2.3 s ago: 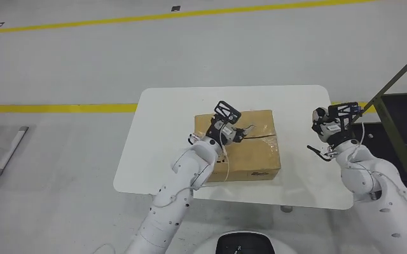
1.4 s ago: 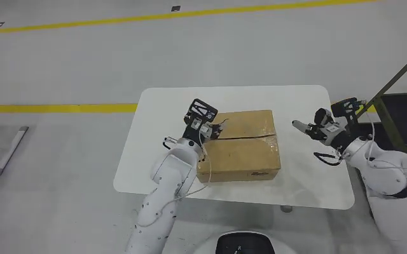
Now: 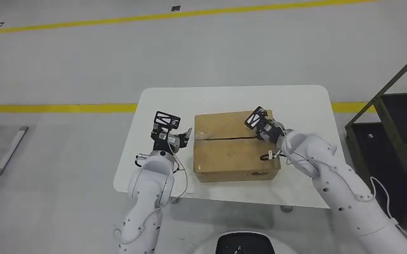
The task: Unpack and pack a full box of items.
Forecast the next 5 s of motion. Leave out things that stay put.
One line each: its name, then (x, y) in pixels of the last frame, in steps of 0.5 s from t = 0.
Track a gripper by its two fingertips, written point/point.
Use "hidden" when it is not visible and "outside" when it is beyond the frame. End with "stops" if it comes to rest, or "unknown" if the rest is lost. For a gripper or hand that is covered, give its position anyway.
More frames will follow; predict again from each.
robot's left gripper: (156, 120)/(194, 131) (171, 121)/(195, 129) (189, 123)/(202, 129) (205, 132)/(205, 132) (207, 135)/(207, 135) (210, 136)/(210, 137) (225, 137)/(228, 141) (243, 133)/(249, 142) (194, 121)/(225, 146) (145, 130)/(183, 144) (142, 131)/(181, 143)
robot's right gripper: (253, 123)/(253, 122) (262, 119)/(262, 119) (265, 125)/(265, 125) (265, 128)/(266, 128) (265, 132)/(265, 131) (267, 138)/(281, 113) (297, 125)/(334, 97) (313, 122)/(357, 102) (298, 110)/(304, 108) (265, 125)/(265, 125) (245, 127)/(245, 126)

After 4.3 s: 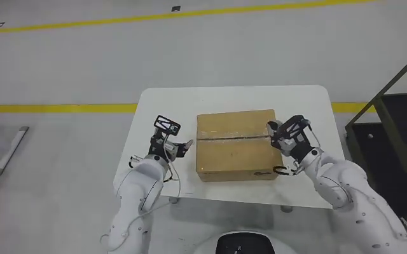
brown cardboard box: (239, 145) (239, 145) (239, 145) (239, 145) (241, 145) (242, 145) (244, 146) (237, 146) (227, 146) stops
robot's left gripper: (159, 126)/(194, 144) (142, 130)/(181, 143) (131, 131)/(171, 141) (131, 131)/(171, 141) (131, 131)/(171, 141) (131, 131)/(171, 141) (131, 131)/(171, 141) (132, 131)/(172, 140) (133, 134)/(173, 143) (123, 133)/(164, 139) (124, 134)/(165, 141)
robot's right gripper: (265, 124)/(266, 124) (262, 126)/(263, 126) (216, 124)/(216, 123) (225, 128)/(225, 128) (244, 129)/(244, 129) (272, 128)/(272, 128) (295, 120)/(295, 120) (282, 136)/(282, 136) (278, 119)/(278, 119) (213, 114)/(213, 114) (216, 127)/(216, 127)

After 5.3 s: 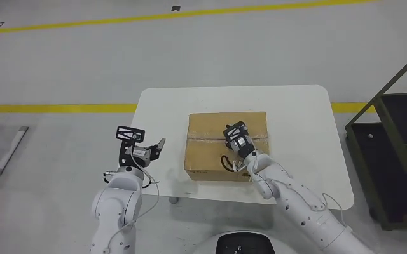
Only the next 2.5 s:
robot's left gripper: (127, 133)/(167, 141) (131, 132)/(171, 141) (135, 132)/(175, 142) (149, 130)/(190, 143) (166, 136)/(206, 152) (165, 137)/(204, 151)
robot's right gripper: (225, 127)/(225, 127) (239, 131)/(240, 131) (250, 125)/(250, 125) (318, 123)/(319, 123) (342, 148)/(343, 148) (325, 155)/(362, 147)

